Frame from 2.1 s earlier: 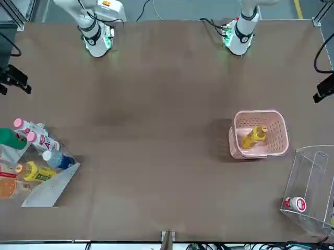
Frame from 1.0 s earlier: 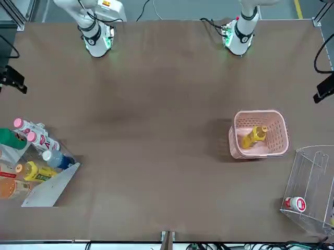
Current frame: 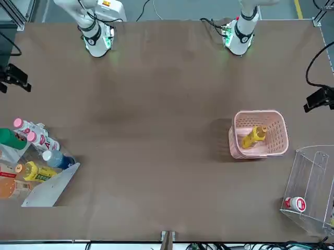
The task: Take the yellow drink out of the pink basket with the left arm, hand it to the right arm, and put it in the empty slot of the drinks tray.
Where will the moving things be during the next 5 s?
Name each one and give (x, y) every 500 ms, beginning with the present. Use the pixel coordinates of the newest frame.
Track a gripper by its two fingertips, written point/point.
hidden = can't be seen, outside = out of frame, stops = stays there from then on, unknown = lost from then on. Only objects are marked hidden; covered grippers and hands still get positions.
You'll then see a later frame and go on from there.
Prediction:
right gripper: (306, 112)/(331, 109) (304, 114)/(329, 111) (299, 118)/(324, 115) (288, 129)/(310, 127) (277, 139)/(297, 136) (268, 144)/(286, 141) (261, 146)/(278, 142) (257, 143)/(273, 140) (256, 138)/(270, 135) (256, 135)/(270, 132) (256, 135)/(270, 131)

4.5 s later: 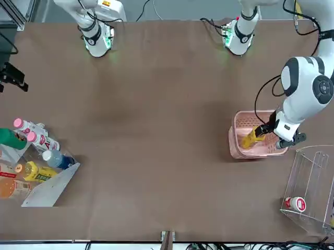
right gripper: (256, 135)/(270, 132) (256, 135)/(270, 131) (256, 134)/(269, 131) (256, 134)/(269, 131) (257, 134)/(267, 131) (257, 133)/(266, 130) (258, 133)/(265, 130) (259, 133)/(265, 129) (260, 132)/(267, 128) (262, 132)/(268, 127) (266, 128)/(273, 124)

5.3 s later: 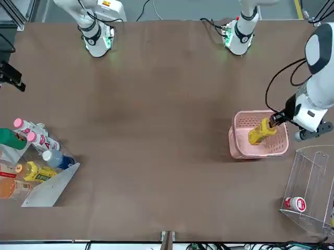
yellow drink bottle: (262, 131) (262, 125) (257, 122) (239, 123) (218, 123) (202, 126) (186, 132) (177, 141) (174, 145) (167, 143) (163, 142)
right gripper: (270, 126)/(277, 121) (271, 119)/(278, 115) (264, 115)/(272, 111) (245, 116)/(253, 113) (222, 115)/(231, 113) (201, 117)/(210, 115) (183, 123)/(191, 121) (174, 131)/(182, 130) (171, 135)/(178, 135) (163, 134)/(171, 133) (159, 134)/(166, 132)

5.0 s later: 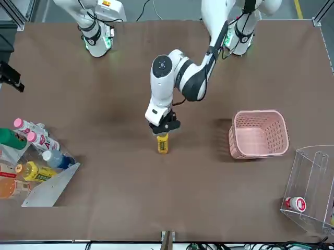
left gripper: (0, 93)/(22, 92) (5, 93)/(28, 91) (9, 93)/(34, 89) (34, 87)/(59, 83) (89, 71)/(113, 70) (122, 74)/(144, 72) (135, 93)/(155, 90) (144, 113)/(162, 111) (152, 131)/(167, 129) (154, 135)/(168, 133) (154, 136)/(168, 134)
right gripper: (159, 134)/(166, 132) (178, 133)/(191, 132) (196, 133)/(215, 131) (229, 131)/(252, 129) (283, 129)/(309, 123) (297, 128)/(322, 122) (297, 125)/(323, 120) (297, 122)/(322, 118) stops

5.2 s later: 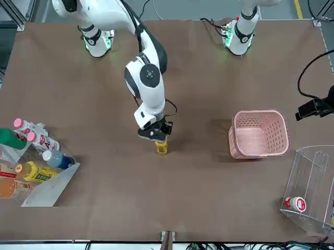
yellow drink bottle: (161, 143) (161, 143) (161, 143) (160, 142) (159, 142) (123, 129) (84, 115) (44, 108) (15, 108) (0, 127) (1, 142)
left gripper: (154, 137)/(168, 135) (158, 136)/(164, 135) (158, 136)/(164, 135) (156, 136)/(163, 134) (155, 135)/(162, 133) (114, 121)/(121, 119) (69, 107)/(77, 106) (26, 100)/(31, 97) (0, 96)/(2, 93) outside outside

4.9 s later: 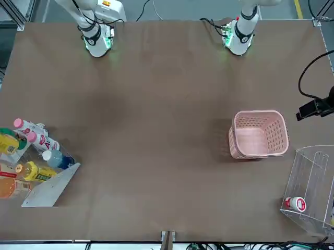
yellow drink bottle: (0, 142) (5, 145) (7, 151) (8, 152) (11, 153) (13, 155) (15, 156) (16, 157) (18, 156) (19, 154) (19, 153)
left gripper: outside outside outside outside outside (0, 156)/(1, 151) (0, 156)/(1, 152) (0, 157)/(3, 152) (1, 155)/(5, 150) (4, 151)/(8, 146) (5, 149)/(9, 144)

